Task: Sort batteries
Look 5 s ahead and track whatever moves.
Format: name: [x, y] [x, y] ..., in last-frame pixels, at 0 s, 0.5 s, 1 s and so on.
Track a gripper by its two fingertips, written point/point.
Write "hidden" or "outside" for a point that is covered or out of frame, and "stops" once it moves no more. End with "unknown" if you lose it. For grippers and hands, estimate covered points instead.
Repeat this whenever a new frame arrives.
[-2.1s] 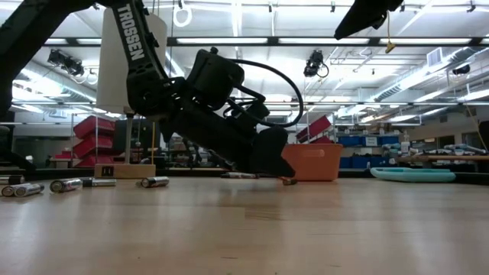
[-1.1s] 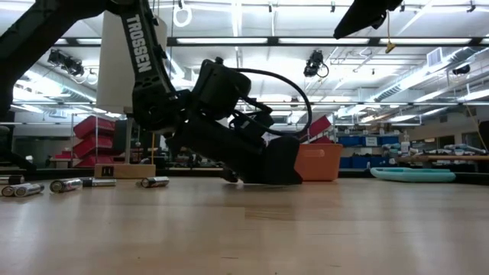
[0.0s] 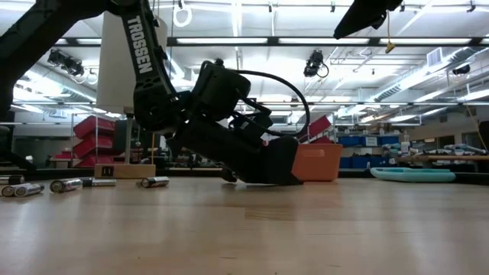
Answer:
copper and black battery: hidden [313, 157] [332, 100] [330, 81] [329, 72] [327, 71] [326, 69] [321, 65] [314, 59] [314, 58] [323, 99]
robot's left gripper: [293, 183]/[294, 183] [305, 153]/[306, 153] [322, 100]/[323, 100] [322, 80]/[323, 79] [321, 76]/[322, 75] [320, 69]/[321, 68] [320, 68]/[321, 67] [321, 69]/[324, 65] [324, 95]/[329, 88] [331, 80]/[332, 71] [298, 10]/[297, 1]
robot's right gripper: [336, 35]/[336, 37] [340, 62]/[340, 63] [338, 75]/[336, 76] [336, 75]/[334, 78] [330, 68]/[329, 71] [331, 67]/[329, 71] [329, 68]/[328, 70] [329, 69]/[328, 69] [325, 64]/[325, 65] [318, 53]/[318, 54] [323, 106]/[324, 106]

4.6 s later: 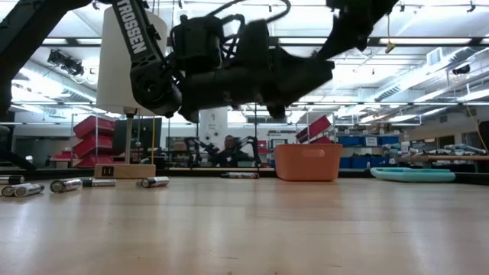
copper and black battery: [316, 59] [325, 110] [331, 134] hidden hidden hidden hidden hidden hidden hidden hidden
robot's left gripper: [330, 69]/[331, 60] [285, 4]/outside [257, 9]/[257, 1] [259, 44]/[261, 37] [266, 84]/[269, 82] [230, 116]/[230, 116] [224, 147]/[224, 147] [228, 149]/[228, 149] [229, 147]/[229, 147] [227, 165]/[227, 165] [231, 161]/[231, 161]
robot's right gripper: [318, 62]/[318, 62] [325, 112]/[326, 112] [332, 133]/[334, 133] [327, 119]/[331, 120] [338, 64]/[341, 67] [342, 62]/[345, 64] [350, 65]/[350, 65] [350, 67]/[350, 67] [347, 73]/[347, 73] stops

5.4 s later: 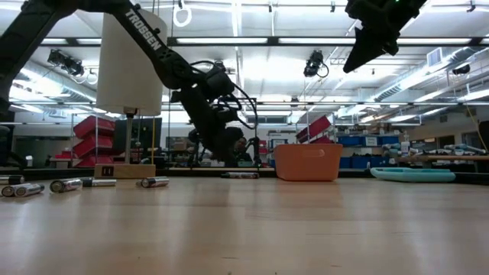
copper and black battery: [230, 175] [230, 175] [230, 175] [230, 175] [230, 175] [230, 175] [228, 175] [229, 176] [235, 176] [248, 177] [248, 177]
robot's left gripper: [228, 162]/[228, 162] [225, 174]/[225, 174] [232, 167]/[232, 167] [221, 172]/[221, 172] [222, 171]/[222, 171] [222, 171]/[222, 171] [222, 176]/[222, 176] [223, 178]/[223, 178] [233, 173]/[234, 173] [245, 165]/[246, 166] [247, 166]/[255, 167]

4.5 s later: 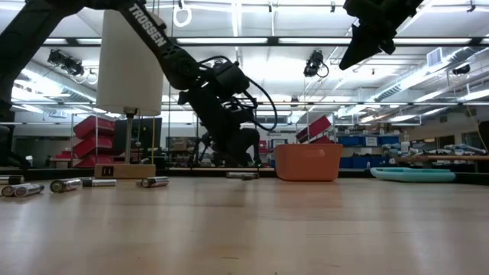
robot's left gripper: [245, 165]/[246, 166] [247, 166]/[255, 167] [246, 167]/[254, 170] [238, 174]/[246, 177] [240, 176]/[246, 179] [237, 179]/[237, 179] [245, 161]/[245, 161] [231, 163]/[233, 164] [231, 162]/[234, 164] [230, 168]/[234, 170] [230, 176]/[233, 179]

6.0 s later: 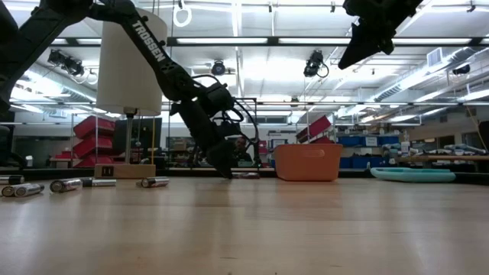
robot's left gripper: [230, 180]/[230, 180] [231, 180]/[231, 180] [247, 105]/[247, 105] [210, 39]/[210, 39] [180, 29]/[180, 29] [166, 44]/[166, 44] [167, 42]/[167, 42] [164, 46]/[164, 46] [162, 50]/[162, 50] [161, 51]/[161, 51] [154, 50]/[154, 50]
robot's right gripper: [340, 68]/[340, 68] [340, 68]/[340, 68] [310, 54]/[310, 54] [269, 62]/[269, 62] [239, 86]/[239, 86] [238, 124]/[238, 124] [241, 148]/[241, 148] [243, 154]/[243, 154] [252, 168]/[252, 168] [247, 169]/[247, 168] [249, 169]/[250, 169]

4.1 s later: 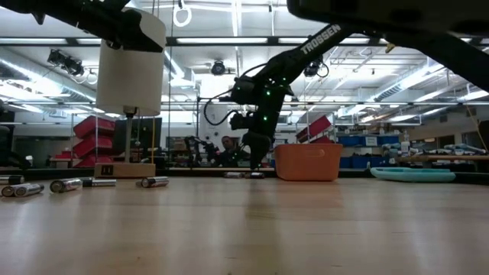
copper and black battery: [254, 176] [254, 176] [254, 176] [254, 176] [254, 176] [254, 176] [256, 176] [258, 176] [256, 176] [250, 175] [267, 163]
orange plastic bin: [308, 162] [308, 162] [308, 162] [308, 162] [308, 162] [308, 162] [319, 162] [324, 162] stops
robot's left gripper: [162, 50]/[162, 50] [159, 52]/[160, 52] [154, 50]/[154, 50] [164, 41]/[164, 41] [165, 37]/[165, 37] [167, 25]/[167, 25] [167, 21]/[167, 21] [167, 20]/[167, 20] [167, 20]/[167, 20] [167, 14]/[167, 13] [167, 15]/[167, 15]
robot's right gripper: [252, 170]/[252, 170] [247, 169]/[247, 168] [249, 170]/[250, 169] [250, 170]/[250, 169] [249, 171]/[250, 171] [249, 171]/[251, 170] [257, 178]/[258, 176] [257, 178]/[258, 177] [258, 180]/[258, 180] [260, 173]/[260, 173] [257, 159]/[257, 159]

